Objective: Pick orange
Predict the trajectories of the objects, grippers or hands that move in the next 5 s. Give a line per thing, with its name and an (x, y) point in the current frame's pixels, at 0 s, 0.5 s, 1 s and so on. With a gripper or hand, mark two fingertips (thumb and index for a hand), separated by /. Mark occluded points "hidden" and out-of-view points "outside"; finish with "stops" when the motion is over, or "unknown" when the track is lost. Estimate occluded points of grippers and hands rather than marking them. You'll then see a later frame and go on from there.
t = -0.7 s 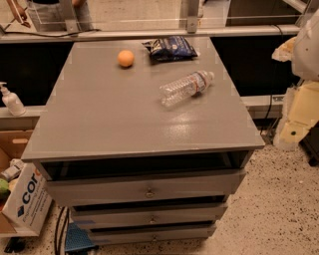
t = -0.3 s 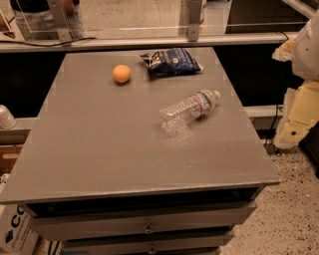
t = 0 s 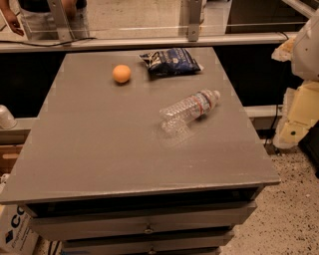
robot gripper: (282, 145)/(273, 56) (252, 145)/(245, 58) (217, 136)/(213, 57) (183, 121)/(184, 53) (160, 101)/(169, 47) (142, 88)/(156, 46) (127, 85)/(141, 52) (118, 89)/(132, 58) (114, 91)/(127, 61) (113, 91)/(124, 63) (115, 87)/(124, 63)
human hand on the left: (20, 27)/(23, 35) (24, 26)/(26, 34) (17, 29)/(20, 36) (9, 32)/(12, 39) (10, 34)/(9, 40) (9, 35)/(7, 40) (6, 34)/(9, 40) (6, 34)/(8, 40) (7, 35)/(7, 40) (8, 36)/(6, 41) outside
human hand on the right: (67, 16)/(71, 19) (69, 20)/(72, 26) (80, 26)/(82, 32) (89, 28)/(91, 34) (87, 23)/(89, 30) (85, 23)/(87, 29) (80, 26)/(82, 32) (79, 26)/(81, 33) (80, 25)/(83, 32) (81, 25)/(83, 31) (78, 26)/(80, 32)

